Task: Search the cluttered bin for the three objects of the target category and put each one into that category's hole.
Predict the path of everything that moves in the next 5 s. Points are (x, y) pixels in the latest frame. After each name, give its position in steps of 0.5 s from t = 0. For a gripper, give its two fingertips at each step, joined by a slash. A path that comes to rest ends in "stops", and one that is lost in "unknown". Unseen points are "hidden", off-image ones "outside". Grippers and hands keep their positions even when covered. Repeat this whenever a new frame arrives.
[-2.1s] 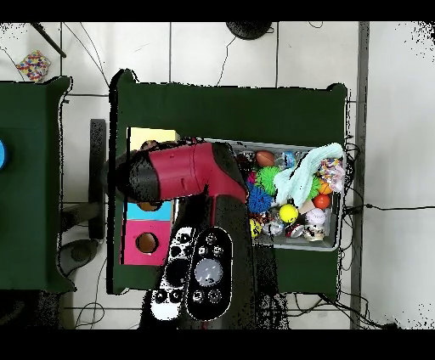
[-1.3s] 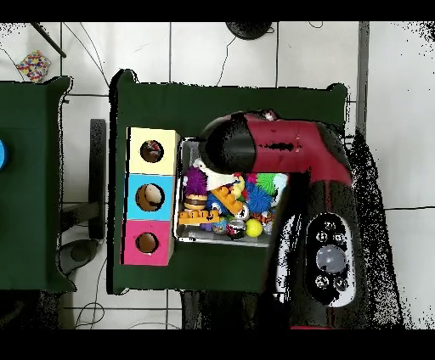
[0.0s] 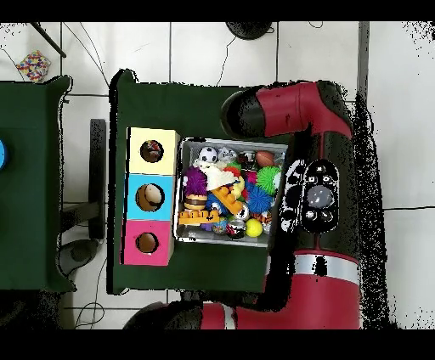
gripper: (289, 94)/(289, 94) (286, 89)/(286, 89) (297, 99)/(297, 99) (309, 111)/(309, 111) (317, 121)/(317, 121) (321, 139)/(323, 137) (319, 149)/(331, 141) (323, 147)/(334, 139) (323, 146)/(334, 137) (321, 148)/(333, 140) (325, 153)/(336, 145)

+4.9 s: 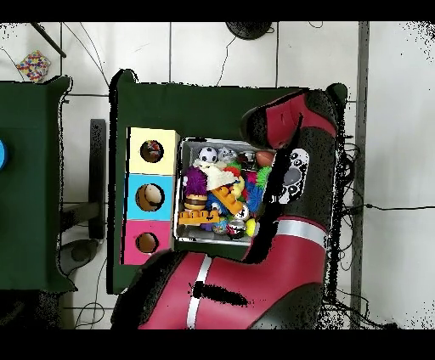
gripper: (325, 153)/(336, 145) (334, 154)/(347, 147) (346, 152)/(361, 146) (339, 157)/(354, 151) (331, 167)/(346, 162) (323, 168)/(337, 162) (324, 165)/(338, 160) (325, 170)/(339, 165) (324, 174)/(338, 168) (323, 176)/(336, 171) (316, 180)/(329, 174)

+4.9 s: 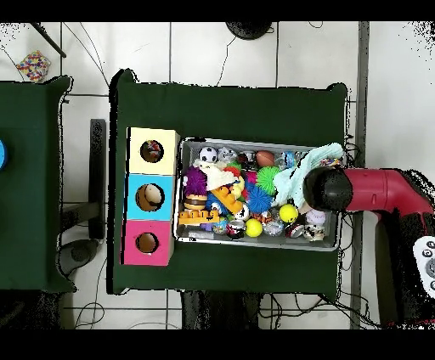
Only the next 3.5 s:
gripper: (319, 179)/(332, 173) (312, 181)/(324, 175) (304, 167)/(315, 160) (302, 163)/(312, 155) (303, 163)/(313, 154) (313, 156)/(324, 148) (324, 144)/(337, 137) (317, 140)/(330, 132)

